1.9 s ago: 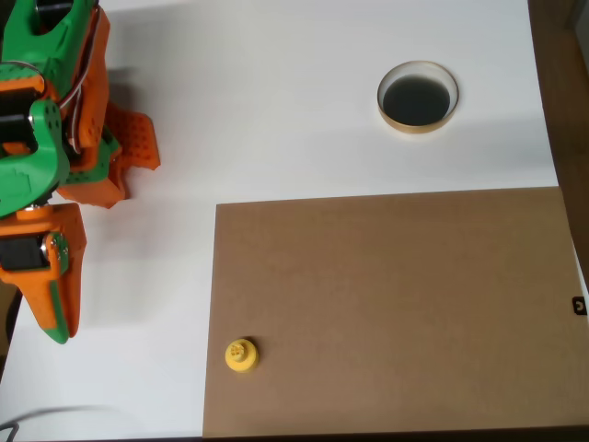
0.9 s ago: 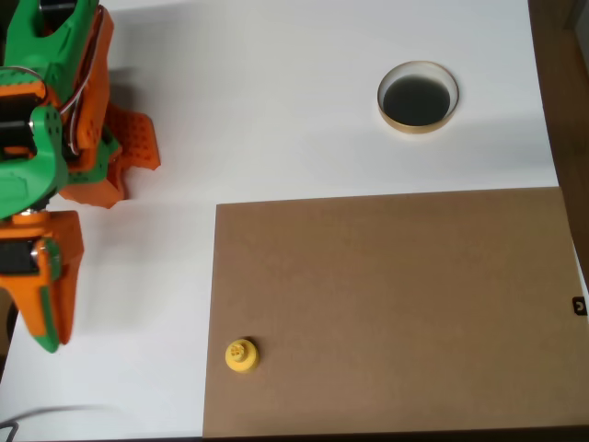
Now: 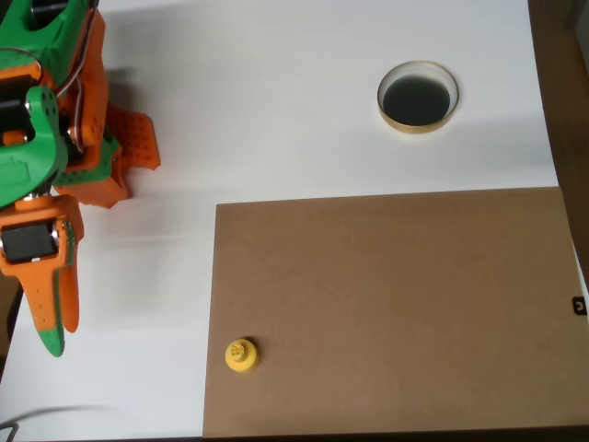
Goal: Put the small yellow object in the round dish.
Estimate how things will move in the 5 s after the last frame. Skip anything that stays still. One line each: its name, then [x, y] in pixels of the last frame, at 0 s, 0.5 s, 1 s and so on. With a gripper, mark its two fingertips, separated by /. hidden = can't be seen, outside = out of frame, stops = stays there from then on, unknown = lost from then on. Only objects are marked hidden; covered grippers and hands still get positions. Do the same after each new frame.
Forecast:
small yellow knobbed cylinder: [241, 355] [241, 355] [241, 355] [241, 355] [241, 355] [241, 355] hidden hidden hidden [302, 307] [373, 199]
gripper: [70, 337]/[60, 353] [61, 338]/[50, 353] [93, 343]/[89, 378] [140, 345]/[155, 391] [187, 344]/[219, 393] [223, 336]/[261, 379] [228, 344]/[258, 379] [232, 349]/[249, 368] [238, 359]/[251, 373] [292, 310]/[310, 318] [361, 206]/[380, 205]

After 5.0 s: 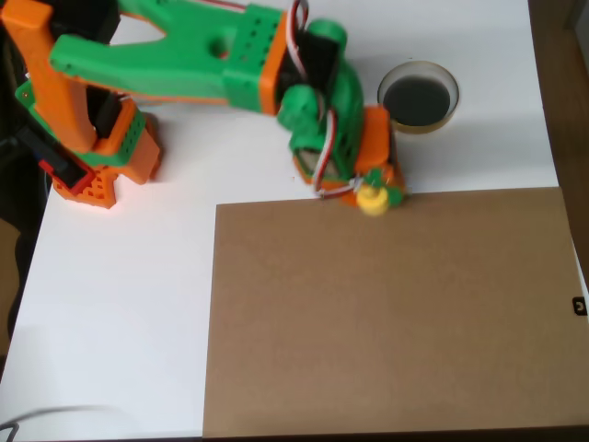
small yellow knobbed cylinder: [373, 199] [411, 120] [418, 73] [410, 77] [415, 91] stops
gripper: [361, 206]/[380, 205] [402, 130]/[421, 125] [407, 85]/[425, 78] [396, 83]/[413, 76] [394, 92]/[424, 80] [380, 121]/[429, 98] [302, 208]/[355, 194] [213, 290]/[258, 302] [122, 335]/[129, 374] [69, 353]/[44, 396] [73, 338]/[48, 370]

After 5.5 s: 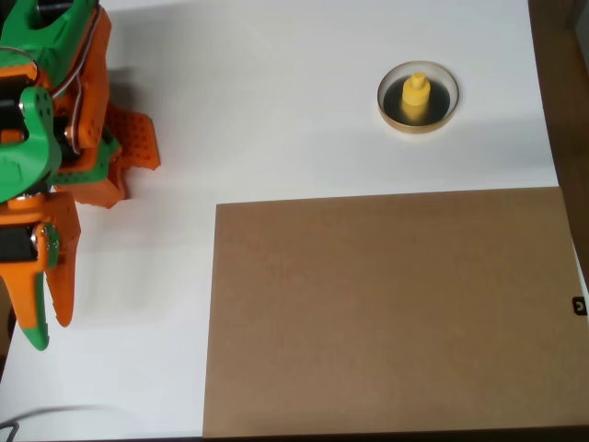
gripper: [62, 331]/[47, 345] [81, 327]/[79, 329] stops

